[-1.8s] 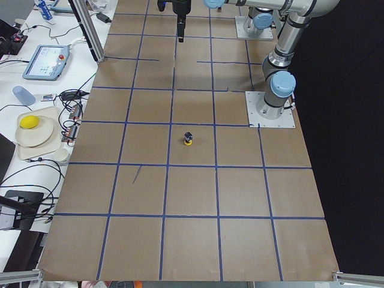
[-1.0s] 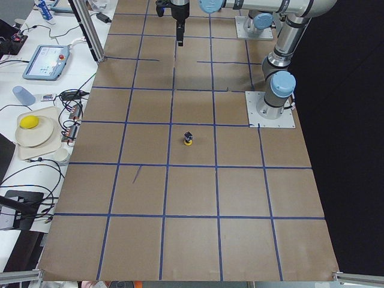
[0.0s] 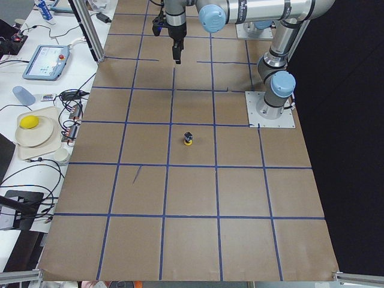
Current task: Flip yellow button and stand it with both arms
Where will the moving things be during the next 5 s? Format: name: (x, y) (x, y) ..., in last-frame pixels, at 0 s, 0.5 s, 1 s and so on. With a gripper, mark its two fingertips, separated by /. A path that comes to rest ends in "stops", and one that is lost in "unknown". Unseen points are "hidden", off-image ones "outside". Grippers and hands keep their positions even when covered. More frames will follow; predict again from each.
robot's left gripper: (179, 64)/(181, 51) (178, 97)/(184, 83) (181, 122)/(190, 109) (182, 138)/(194, 127) (180, 142)/(191, 133) (183, 142)/(189, 137) (184, 134)/(188, 130) (179, 106)/(183, 101) (178, 64)/(181, 58) (179, 35)/(181, 29) (180, 13)/(181, 7)

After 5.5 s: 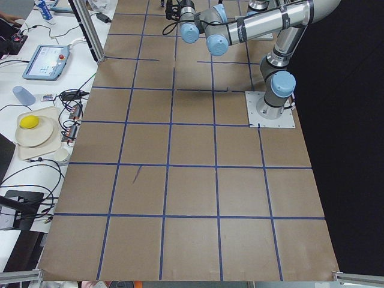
robot's left gripper: outside outside outside outside outside outside outside outside (181, 24)/(181, 5) (179, 50)/(180, 33) (180, 62)/(182, 49)

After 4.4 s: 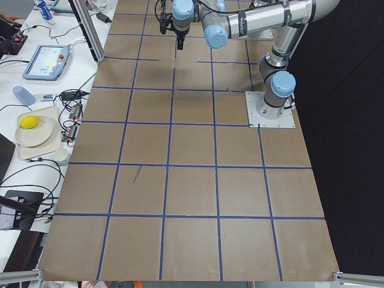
robot's left gripper: (180, 47)/(181, 29) (180, 62)/(182, 49) (178, 55)/(180, 43) (179, 52)/(181, 40) stops
robot's right gripper: outside outside outside outside (190, 1)/outside (191, 3)/outside (192, 2)/outside outside outside outside outside

